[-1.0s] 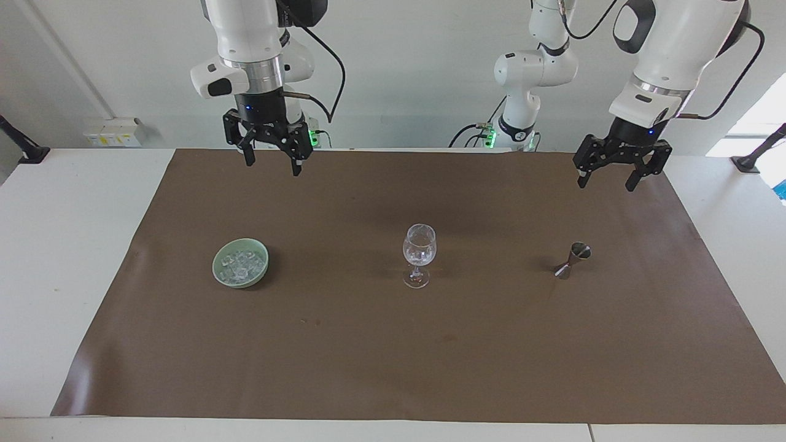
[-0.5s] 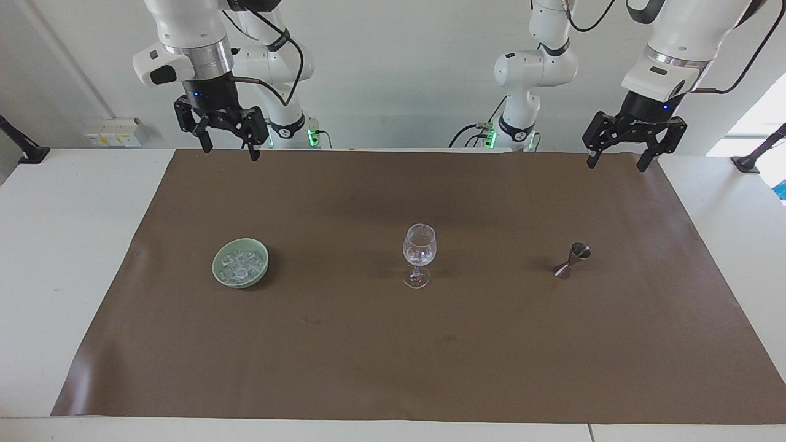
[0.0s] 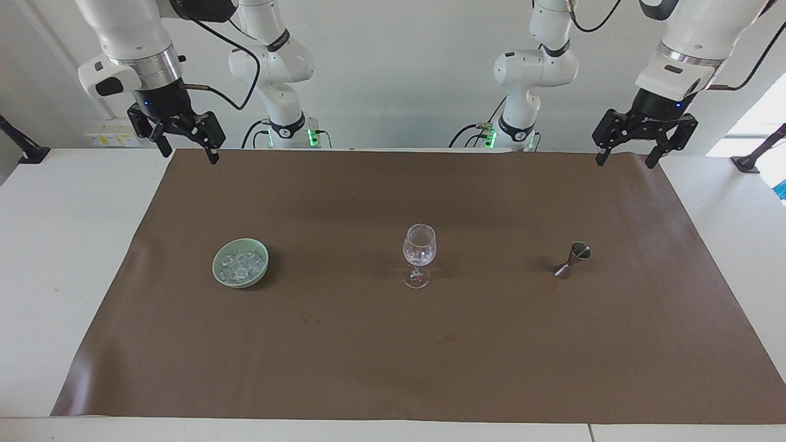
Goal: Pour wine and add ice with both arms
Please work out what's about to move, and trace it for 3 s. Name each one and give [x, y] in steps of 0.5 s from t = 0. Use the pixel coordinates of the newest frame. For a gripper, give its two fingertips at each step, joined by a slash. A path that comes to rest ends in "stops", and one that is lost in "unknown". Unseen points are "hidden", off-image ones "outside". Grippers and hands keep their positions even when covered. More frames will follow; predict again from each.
robot's right gripper: [170, 153]/[214, 160] [181, 153]/[224, 158] [188, 149]/[230, 154] stops

